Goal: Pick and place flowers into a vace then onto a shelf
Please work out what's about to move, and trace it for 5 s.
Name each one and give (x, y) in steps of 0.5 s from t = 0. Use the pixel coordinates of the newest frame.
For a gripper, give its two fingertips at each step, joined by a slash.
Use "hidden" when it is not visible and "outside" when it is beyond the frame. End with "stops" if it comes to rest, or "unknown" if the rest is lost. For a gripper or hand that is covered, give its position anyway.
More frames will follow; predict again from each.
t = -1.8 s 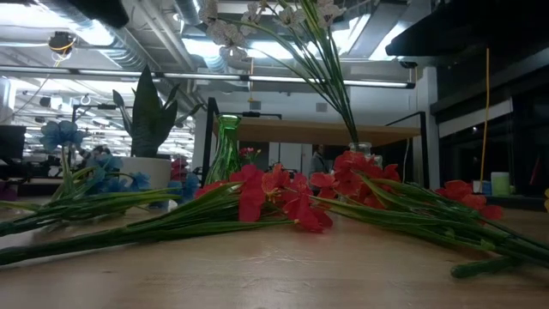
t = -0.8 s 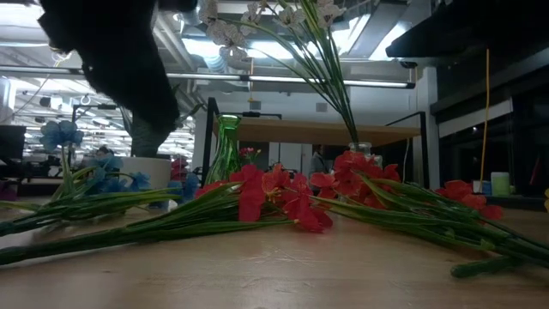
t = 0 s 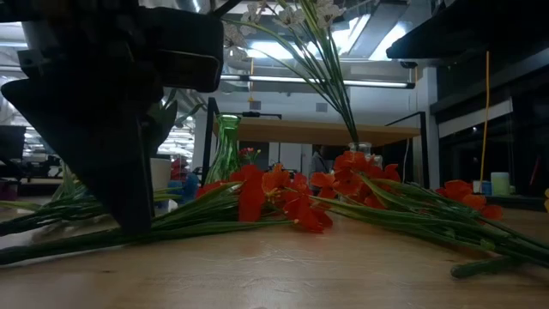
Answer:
red flower bunch: (197, 214) (196, 210) (222, 181) (222, 135) (206, 68) (208, 18) (224, 7) (266, 3) (300, 2) hidden hidden
blue flower bunch: (86, 189) (86, 189) (87, 184) (91, 169) (84, 150) (91, 145) (99, 152) (96, 158) (94, 169) (93, 184) (88, 187)
white flower bunch: (305, 58) (305, 58) (306, 58) (309, 58) (314, 58) (321, 59) (334, 62) (336, 62) (334, 61) (322, 58) (307, 58)
robot's left gripper: (151, 237)/(145, 237) (126, 247)/(122, 252) (133, 236)/(133, 236) (134, 145)/(134, 145) (94, 67)/(94, 67) (116, 6)/(115, 5) outside outside outside outside outside

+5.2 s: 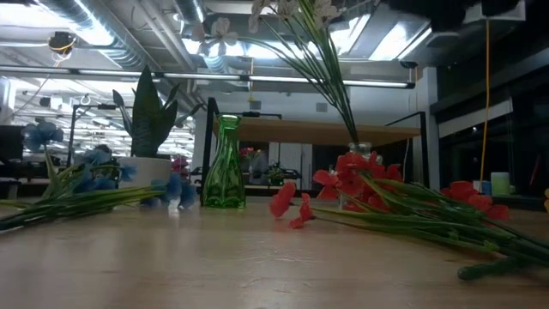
red flower bunch: hidden hidden hidden hidden hidden hidden hidden hidden (370, 41) (362, 48) (352, 58)
robot's right gripper: outside/(388, 6) outside outside outside outside outside outside outside (357, 48)/(357, 48) (348, 74)/(348, 74) (341, 103)/(341, 103)

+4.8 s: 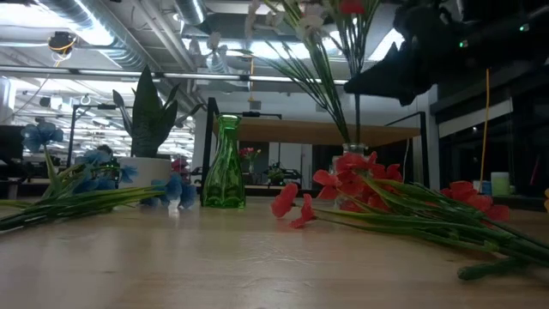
red flower bunch: (356, 53) (347, 65) (347, 66) (350, 67) (348, 72) stops
robot's right gripper: (344, 91)/(344, 92) (340, 108)/(341, 110) (343, 113)/(344, 115) (354, 101)/(354, 103) (358, 108)/(358, 110) (385, 94)/(383, 97) (421, 88)/(420, 88) (486, 87)/(486, 87) outside/(544, 119) outside outside

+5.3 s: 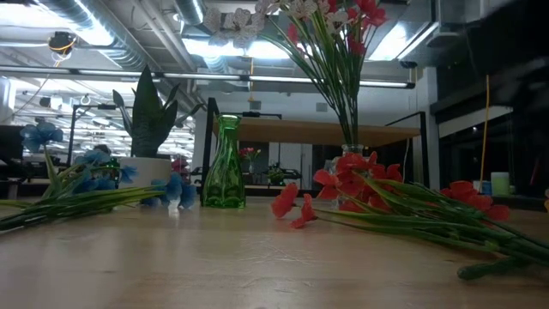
red flower bunch: (410, 209) (407, 208) (400, 207) (375, 213) (371, 215) stops
yellow flower bunch: (527, 255) (526, 238) (524, 194) (516, 39) (498, 39) (504, 38) (496, 36) (485, 38) (473, 41) (461, 44) (459, 45)
robot's left gripper: outside outside outside outside outside outside outside outside outside (286, 5)/outside outside
robot's right gripper: outside outside outside outside (515, 60)/(515, 60) (457, 23)/(456, 23) (441, 24)/(441, 24) (423, 26)/(423, 26) (416, 27)/(416, 27) (394, 38)/(394, 38) (395, 38)/(395, 38)

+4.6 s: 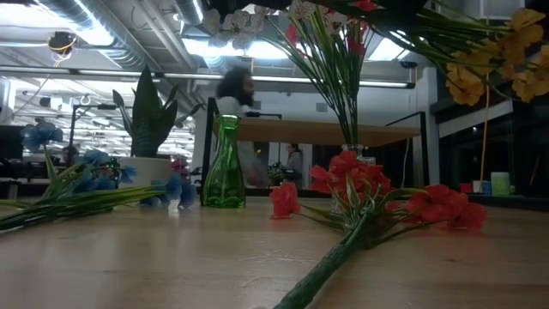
yellow flower bunch: (459, 45) (459, 45) (459, 45) (461, 41) (458, 29) (455, 21) hidden hidden hidden hidden hidden
robot's left gripper: (285, 7)/outside outside (287, 17)/outside (282, 31)/(282, 29) (282, 35)/(282, 35) (285, 31)/(285, 30) outside outside outside outside outside
robot's right gripper: (394, 38)/(394, 38) (394, 38)/(394, 38) (394, 38)/(394, 38) (393, 37)/(393, 37) (386, 16)/(373, 21) outside outside outside outside outside outside

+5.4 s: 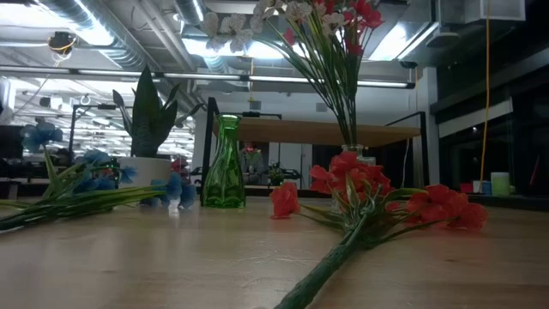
red flower bunch: (341, 76) (341, 76) (341, 76) (341, 76) (341, 76) (341, 76) (341, 76) (341, 76) (341, 76) (341, 76) (330, 79)
yellow flower bunch: hidden hidden hidden hidden hidden hidden hidden (374, 14) (372, 39) (370, 43) (366, 50)
robot's right gripper: outside outside outside outside outside outside outside outside (366, 18)/(366, 18) (358, 36)/(359, 36) (353, 62)/(353, 62)

